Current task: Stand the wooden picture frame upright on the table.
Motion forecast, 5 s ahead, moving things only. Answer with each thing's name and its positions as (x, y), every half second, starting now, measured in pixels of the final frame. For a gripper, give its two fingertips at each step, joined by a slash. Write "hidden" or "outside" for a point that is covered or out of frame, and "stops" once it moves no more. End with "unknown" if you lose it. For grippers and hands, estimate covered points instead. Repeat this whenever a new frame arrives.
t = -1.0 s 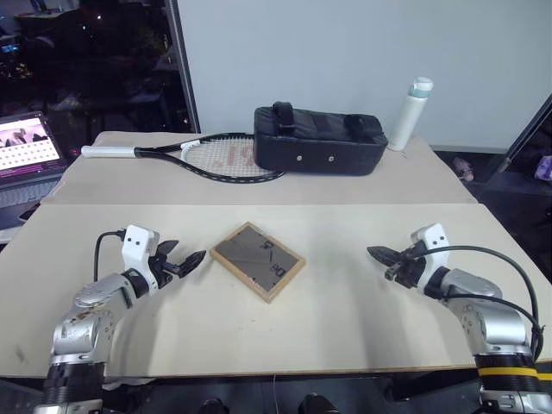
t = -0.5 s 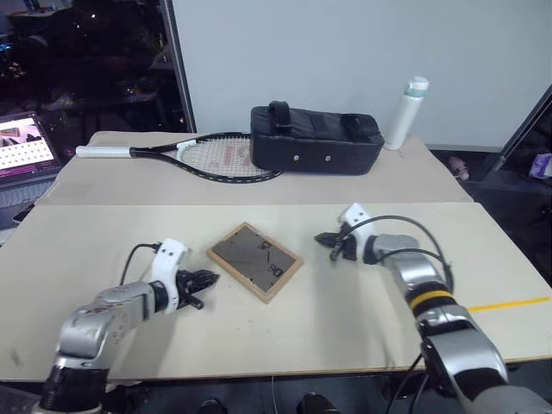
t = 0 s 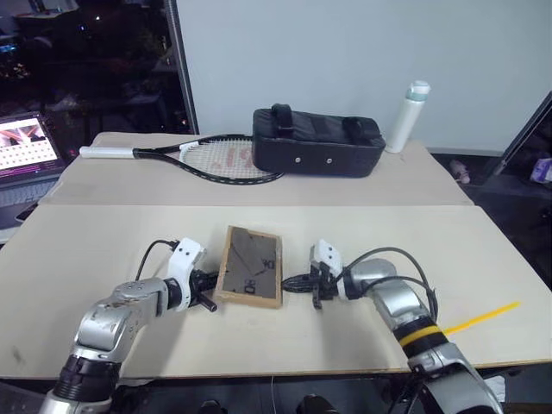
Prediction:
wooden picture frame: (250, 267) (238, 275) (243, 274) (244, 269) (239, 267) (256, 244) (267, 237) (235, 223) (245, 241) (248, 251) (269, 229)
left gripper: (229, 278)/(225, 273) (185, 281)/(182, 279) (210, 299)/(205, 300) (254, 287)/(244, 294) (244, 292)/(236, 296) (260, 275)/(252, 279) (265, 268)/(257, 273) (235, 248)/(228, 260) (244, 256)/(237, 273) (247, 270)/(239, 283) (230, 263)/(221, 266)
right gripper: (281, 286)/(281, 283) (290, 285)/(292, 282) (292, 280)/(293, 278) (273, 285)/(274, 282) (294, 262)/(297, 260) (270, 244)/(276, 222) (261, 261)/(274, 231) (318, 248)/(327, 221) (292, 239)/(297, 204) (280, 231)/(283, 210) (287, 233)/(292, 219)

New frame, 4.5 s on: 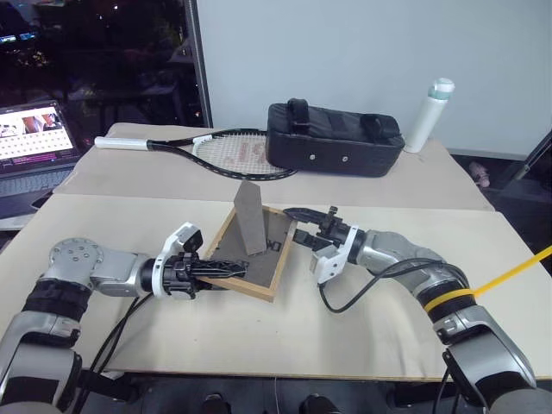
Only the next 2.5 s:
wooden picture frame: (248, 251) (269, 229) (289, 206) (295, 206) (302, 214) (302, 217)
left gripper: (247, 270)/(239, 283) (230, 263)/(221, 266) (213, 256)/(204, 249) (209, 250)/(198, 240) (215, 256)/(203, 244) (214, 263)/(197, 250)
right gripper: (280, 231)/(283, 210) (287, 233)/(292, 219) (293, 234)/(300, 228) (293, 244)/(300, 241) (287, 258)/(295, 253) (327, 283)/(339, 270)

